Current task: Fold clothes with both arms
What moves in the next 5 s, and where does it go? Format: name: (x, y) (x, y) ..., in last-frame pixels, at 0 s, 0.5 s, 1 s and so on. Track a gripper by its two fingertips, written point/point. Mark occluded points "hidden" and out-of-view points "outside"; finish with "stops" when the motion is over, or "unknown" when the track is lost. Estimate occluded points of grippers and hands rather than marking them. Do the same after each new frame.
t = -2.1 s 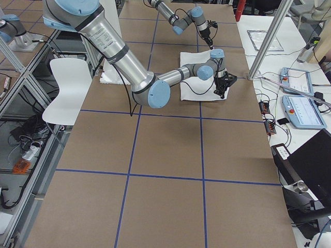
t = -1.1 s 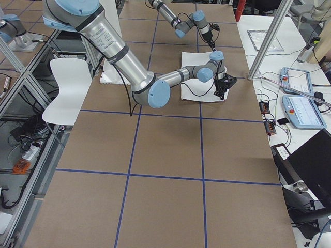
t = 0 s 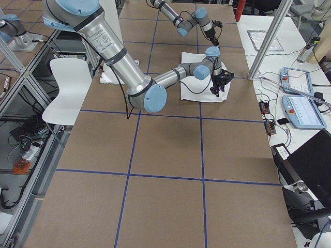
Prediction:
white cloth garment: (205, 77) (205, 77) (205, 77) (205, 77) (197, 80) (188, 83) (180, 86) (173, 87) (165, 88) (162, 88) (162, 88)
robot's left gripper: (217, 48)/(219, 49) (218, 47)/(219, 48) (217, 47)/(219, 48) (217, 47)/(218, 48) (217, 47)/(218, 48) (217, 46)/(219, 47) (212, 44)/(213, 45) (196, 44)/(198, 44) (179, 53)/(182, 54) (173, 59)/(175, 60) (172, 60)/(174, 61)
robot's right gripper: (222, 92)/(217, 97) (202, 91)/(196, 96) (189, 93)/(183, 99) (187, 96)/(182, 100) (184, 99)/(183, 100) (173, 98)/(173, 98) (145, 92)/(145, 92) (127, 88)/(127, 88) (123, 87)/(123, 87) stops

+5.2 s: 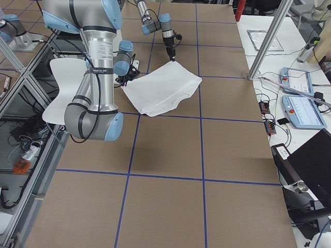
white cloth garment: (162, 88) (162, 88) (162, 88) (162, 88) (164, 86) (174, 82) (184, 77) (189, 75) stops
robot's left gripper: (172, 61)/(174, 62) (172, 61)/(173, 62) (172, 62)/(173, 62) (173, 62)/(173, 62) (178, 60)/(178, 60) (193, 59)/(193, 59) (211, 59)/(211, 59) (219, 60)/(219, 60) (215, 55)/(217, 56) (211, 51)/(213, 51) (210, 50)/(211, 50)
robot's right gripper: (123, 85)/(123, 86) (123, 85)/(123, 85) (123, 85)/(123, 85) (123, 85)/(123, 85) (123, 85)/(123, 85) (129, 82)/(122, 87) (141, 79)/(131, 86) (155, 75)/(146, 82) (160, 74)/(153, 82) (160, 74)/(157, 83) (160, 74)/(160, 81)

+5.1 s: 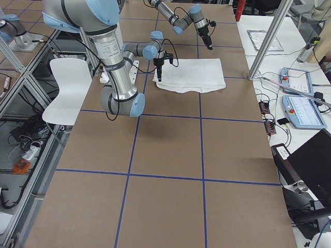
robot's right gripper: (160, 74)/(160, 81) (158, 80)/(159, 86) (157, 85)/(158, 92) (153, 84)/(152, 91) (160, 76)/(152, 83) (164, 77)/(154, 83) (164, 78)/(154, 84) (164, 79)/(154, 85) (163, 81)/(155, 85) (159, 83)/(159, 84) (159, 82)/(158, 83)

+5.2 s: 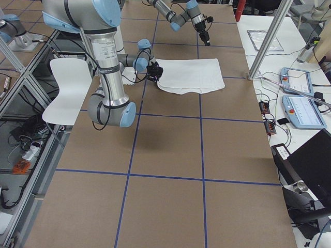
white cloth garment: (189, 76) (189, 76) (189, 76) (189, 76) (189, 76) (189, 76) (188, 76) (188, 76) (187, 76) (181, 75) (178, 74)
robot's left gripper: (207, 46)/(209, 46) (189, 44)/(191, 43) (167, 52)/(170, 51) (158, 58)/(161, 58) (156, 59)/(158, 60) (155, 60)/(158, 60) (154, 61)/(156, 61) (154, 61)/(155, 61) (154, 59)/(154, 59) (148, 50)/(148, 50) (150, 44)/(150, 44)
robot's right gripper: (158, 83)/(158, 83) (157, 83)/(157, 83) (157, 83)/(156, 83) (157, 82)/(156, 83) (157, 82)/(156, 82) (157, 82)/(156, 82) (157, 82)/(156, 82) (157, 82)/(156, 82) (156, 81)/(156, 82) (149, 78)/(148, 79) (156, 70)/(156, 70)

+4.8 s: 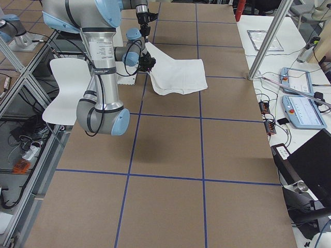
white cloth garment: (176, 74) (181, 75) (186, 75) (189, 76) (193, 76) stops
robot's left gripper: (147, 44)/(147, 44) (161, 45)/(161, 45) (182, 47)/(182, 47) (192, 53)/(192, 53) (199, 54)/(199, 54) (205, 55)/(206, 55) (209, 50)/(212, 51) (206, 41)/(208, 42) (203, 22)/(201, 24) (200, 3)/(198, 6) outside
robot's right gripper: (151, 73)/(150, 73) (168, 68)/(167, 69) (185, 70)/(185, 71) (195, 74)/(195, 75) (201, 77)/(201, 77) (209, 78)/(205, 82) (222, 87)/(215, 96) (226, 106)/(222, 117) (222, 136)/(222, 151) (206, 159)/(208, 178) (199, 160)/(202, 179)

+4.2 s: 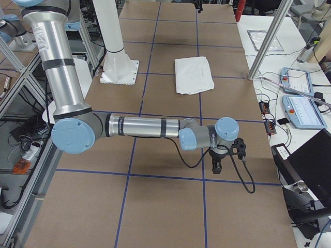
robot's left gripper: (201, 13)/(199, 15) outside/(196, 1) outside outside outside outside stops
robot's right gripper: (214, 150)/(215, 168) (202, 160)/(204, 179) (199, 159)/(201, 178) (194, 161)/(196, 180) (192, 157)/(194, 175) (193, 154)/(196, 172) (189, 151)/(192, 169) (188, 148)/(191, 166) (190, 143)/(193, 161) (190, 141)/(194, 159) (192, 139)/(192, 157)

